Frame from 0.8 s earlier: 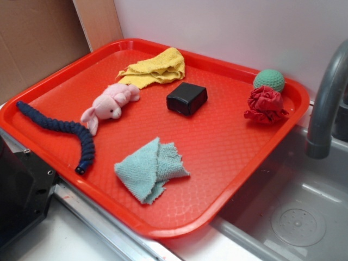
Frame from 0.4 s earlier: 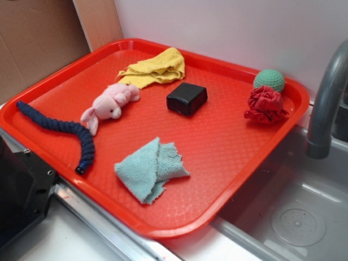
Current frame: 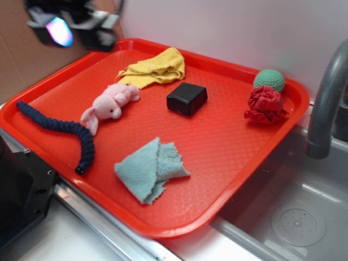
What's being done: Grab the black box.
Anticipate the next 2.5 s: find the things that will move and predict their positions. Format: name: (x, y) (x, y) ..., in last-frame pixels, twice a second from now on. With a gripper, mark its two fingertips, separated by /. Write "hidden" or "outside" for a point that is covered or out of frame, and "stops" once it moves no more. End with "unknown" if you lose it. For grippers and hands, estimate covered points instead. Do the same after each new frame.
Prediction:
robot's right gripper: (62, 43)/(97, 47) (108, 56)/(147, 57) (107, 55)/(147, 56) (144, 68)/(183, 74) (172, 78)/(207, 90) (183, 95)/(216, 107)

